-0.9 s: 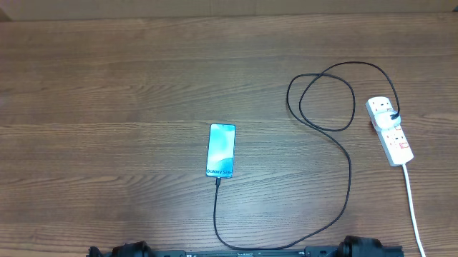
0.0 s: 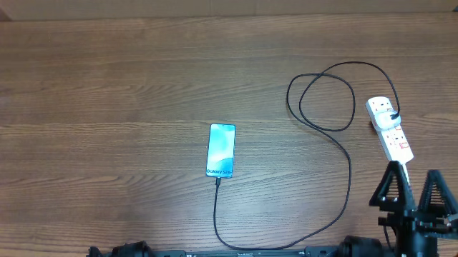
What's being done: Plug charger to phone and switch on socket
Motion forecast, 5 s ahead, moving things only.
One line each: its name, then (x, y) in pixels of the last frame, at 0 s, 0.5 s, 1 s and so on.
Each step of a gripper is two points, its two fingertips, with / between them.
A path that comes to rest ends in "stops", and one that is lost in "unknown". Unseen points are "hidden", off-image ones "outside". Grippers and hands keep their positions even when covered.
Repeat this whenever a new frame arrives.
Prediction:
robot's left gripper: outside/(93, 252) outside/(93, 252) outside/(93, 252) outside/(93, 252) outside/(93, 252) outside/(93, 252) outside/(93, 252) outside/(89, 234) (106, 158)/(141, 148) (123, 152)/(159, 150) (124, 151)/(161, 151)
robot's right gripper: (396, 161)/(434, 170) (384, 138)/(419, 147) (363, 133)/(395, 138) (352, 138)/(381, 148) stops

